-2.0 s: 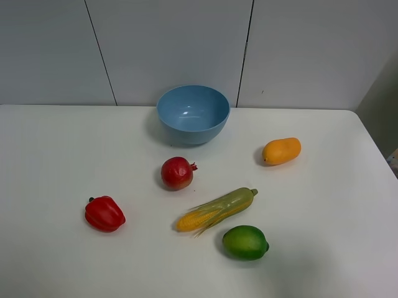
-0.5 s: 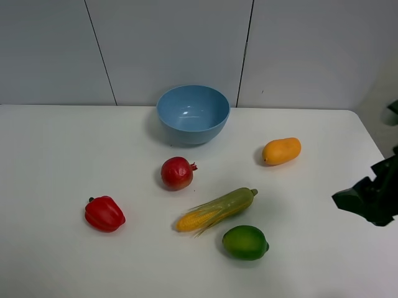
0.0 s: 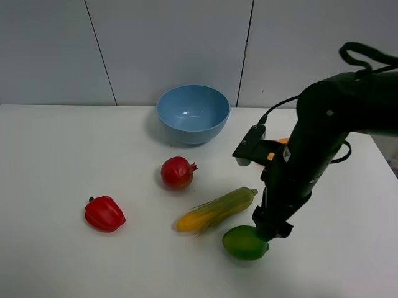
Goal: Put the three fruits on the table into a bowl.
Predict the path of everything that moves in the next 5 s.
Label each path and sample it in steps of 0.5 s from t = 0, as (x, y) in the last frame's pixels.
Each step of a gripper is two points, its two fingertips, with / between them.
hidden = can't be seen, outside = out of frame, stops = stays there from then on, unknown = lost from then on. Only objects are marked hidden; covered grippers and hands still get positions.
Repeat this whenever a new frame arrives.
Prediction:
green lime: (246, 243) (246, 243) (246, 243) (246, 243) (246, 243) (246, 241) (220, 190) (209, 121) (198, 107) (195, 118) (191, 121)
black robot gripper: (266, 241)/(261, 232) (254, 253)/(243, 237) (248, 258)/(245, 233) (243, 262)/(248, 230) (243, 268)/(248, 227) (243, 263)/(247, 229) (214, 210)/(227, 181) (197, 135)/(219, 115) (185, 111)/(211, 100) (167, 108)/(198, 97) (128, 123)/(165, 106)

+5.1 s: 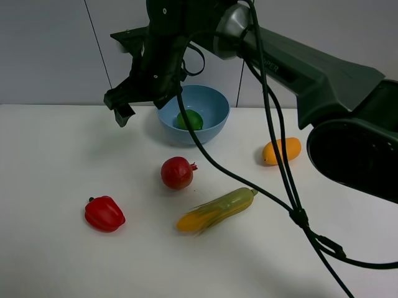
red pomegranate: (177, 173) (177, 173) (177, 173) (178, 174) (181, 175) (181, 170) (175, 144) (168, 118) (192, 108) (212, 100) (205, 106)
black robot gripper: (121, 126)/(159, 108) (131, 151)/(170, 127) (151, 171)/(187, 149) (165, 184)/(197, 163) (167, 188)/(198, 166) (167, 185)/(197, 164) (159, 158)/(189, 139) (150, 130)/(181, 113) (176, 117)/(205, 104) (197, 107)/(224, 97) (192, 105)/(223, 95)

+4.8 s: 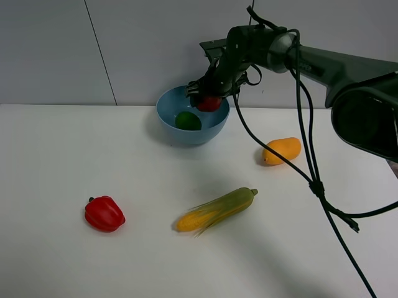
red pomegranate: (209, 99) (201, 112) (203, 115) stops
orange mango: (281, 151) (281, 151) (281, 151) (281, 151) (281, 151) (281, 151) (285, 151) (285, 144) (284, 135) (266, 95) (206, 81)
black robot gripper: (193, 106)/(221, 97) (197, 99)/(231, 87) (228, 86)/(265, 76) (276, 135)/(317, 143) (270, 148)/(305, 166) (264, 146)/(294, 168) (267, 149)/(287, 167) (267, 145)/(287, 160) (266, 138)/(288, 151) (249, 106)/(271, 115) (193, 96)/(218, 99)

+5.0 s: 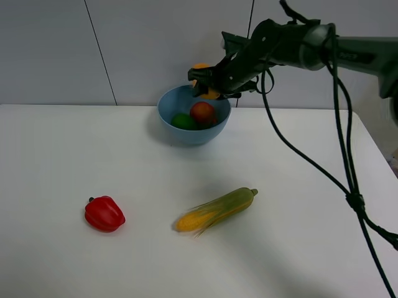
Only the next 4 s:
orange mango: (206, 81) (201, 112) stops
black robot gripper: (193, 96)/(218, 99) (182, 116)/(213, 117) outside outside outside outside outside outside outside

